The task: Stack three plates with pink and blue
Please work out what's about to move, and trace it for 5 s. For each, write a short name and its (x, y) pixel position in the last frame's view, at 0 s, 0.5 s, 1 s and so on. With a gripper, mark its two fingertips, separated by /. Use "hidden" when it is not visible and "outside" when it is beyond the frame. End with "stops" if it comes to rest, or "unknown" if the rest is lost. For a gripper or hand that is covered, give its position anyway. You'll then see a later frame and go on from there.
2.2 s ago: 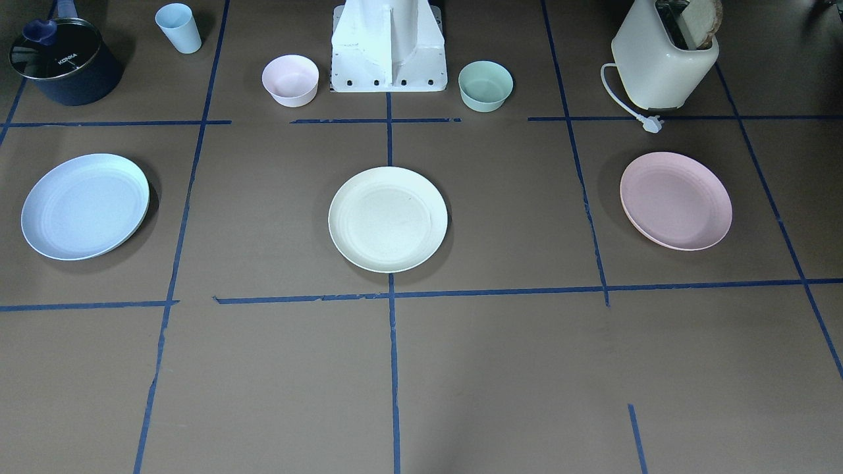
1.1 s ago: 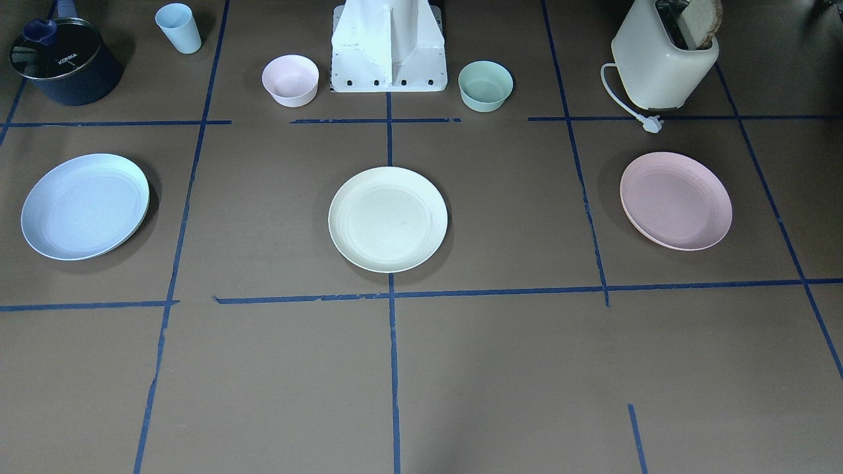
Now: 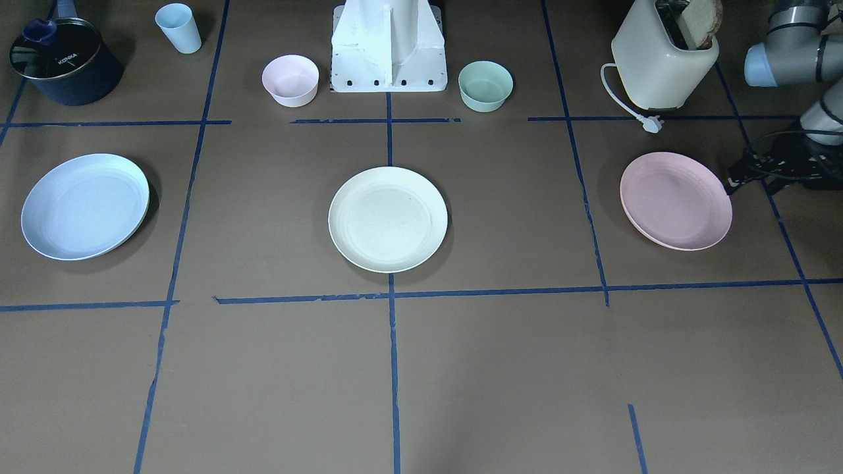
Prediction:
pink plate: (676, 201) (645, 208) (614, 215) (583, 222) (510, 220) (432, 218) (386, 216) stops
robot's left gripper: (764, 193)/(725, 193) (728, 194)/(708, 194) (708, 192)/(706, 192) (642, 207)/(640, 207) (518, 211)/(516, 211) (451, 192)/(449, 193) (453, 193)/(442, 194) (562, 185)/(515, 185) (763, 153)/(709, 146) outside outside

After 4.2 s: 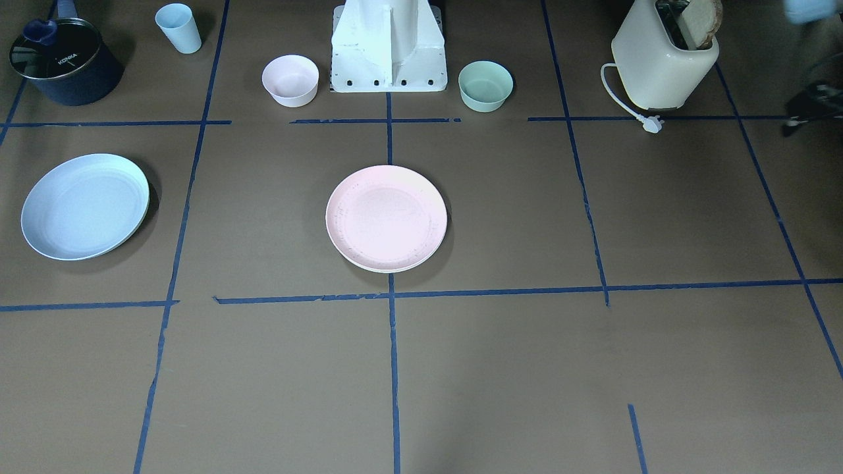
light blue plate: (86, 207) (86, 207) (86, 207) (86, 207) (86, 202) (152, 207) (234, 215) (328, 213) (372, 208) (385, 211) (386, 213)
robot's left gripper: (838, 141)/(785, 134) outside stops
robot's right gripper: outside outside outside (37, 206)/outside (27, 211)/(19, 212) (45, 200)/(42, 200) (124, 212)/(122, 213) (274, 206)/(272, 206) (323, 193)/(321, 194) (331, 197)/(325, 197) (312, 214)/(275, 213)

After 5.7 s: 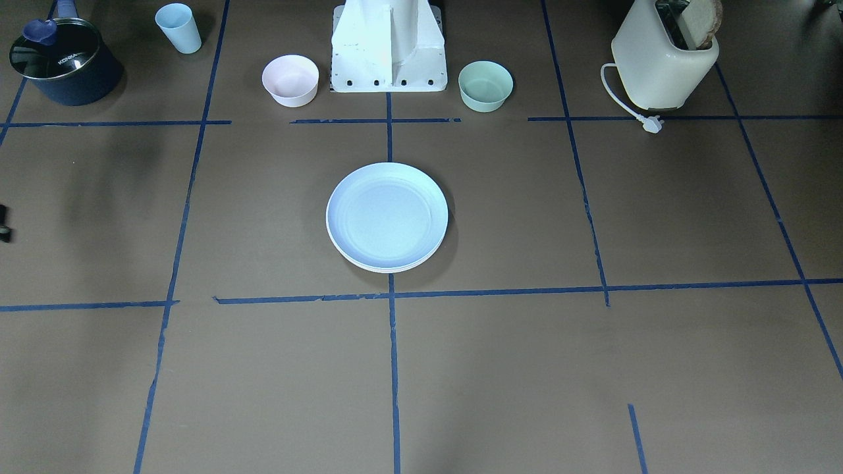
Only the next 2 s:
robot's right gripper: (4, 243)/outside outside outside stops

